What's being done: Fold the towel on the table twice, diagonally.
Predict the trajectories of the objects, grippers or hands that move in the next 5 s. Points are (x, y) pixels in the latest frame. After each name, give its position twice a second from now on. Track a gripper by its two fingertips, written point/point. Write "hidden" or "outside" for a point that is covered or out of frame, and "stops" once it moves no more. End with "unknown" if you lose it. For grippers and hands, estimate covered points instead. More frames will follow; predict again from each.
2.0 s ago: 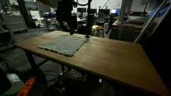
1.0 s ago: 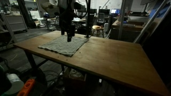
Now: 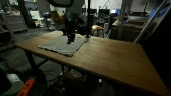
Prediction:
grey towel: (65, 45) (65, 45) (65, 45) (65, 45) (65, 45) (65, 45) (65, 45) (65, 43) (65, 42) (66, 41) (66, 41)
gripper: (69, 44)/(64, 36) (67, 50)/(63, 42) (73, 54)/(69, 47) (75, 56)/(71, 49) (75, 59)/(71, 52) (73, 59)/(70, 55) (71, 54)/(70, 53) (72, 46)/(72, 46) (71, 38)/(71, 38) (71, 34)/(71, 34) (69, 31)/(69, 31)

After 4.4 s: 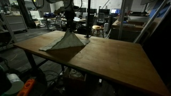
grey towel: (66, 42) (66, 41) (65, 40) (65, 40) (65, 40) (65, 39) (65, 38) (64, 38) (64, 38) (64, 39) (65, 41)
gripper: (71, 35)/(71, 35) (70, 31)/(70, 31) (67, 29)/(67, 29) (68, 30)/(68, 30) (69, 29)/(69, 29) (67, 28)/(67, 28) (66, 27)/(66, 27) (65, 27)/(65, 27) (65, 28)/(65, 28) (66, 27)/(64, 28) (68, 23)/(64, 25)

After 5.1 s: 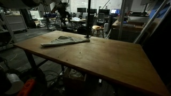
gripper: (70, 22)/(66, 25) (75, 27)/(71, 30) (81, 32)/(76, 32) (83, 35)/(76, 33) (78, 35)/(71, 31) (78, 32)/(71, 28) (82, 35)/(76, 30) (85, 37)/(79, 33) (88, 40)/(83, 36) (89, 42)/(84, 37) (87, 40)/(85, 39)

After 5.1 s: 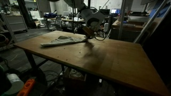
grey towel: (64, 41) (64, 41) (64, 41) (63, 41) (61, 41) (60, 40) (58, 39) (56, 39) (55, 38) (55, 39) (54, 40)
gripper: (87, 40)/(86, 39) (87, 39)/(87, 39) (83, 37)/(82, 36) (76, 35)/(76, 35) (73, 31)/(73, 31) (66, 27)/(66, 28) (60, 27)/(60, 27) (56, 22)/(56, 23) (56, 21)/(56, 21) (52, 24)/(52, 24) (45, 25)/(45, 25)

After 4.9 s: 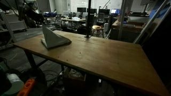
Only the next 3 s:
grey towel: (54, 39) (53, 43) stops
gripper: (47, 25)/(47, 25) (43, 26)/(41, 27) (44, 25)/(39, 27) stops

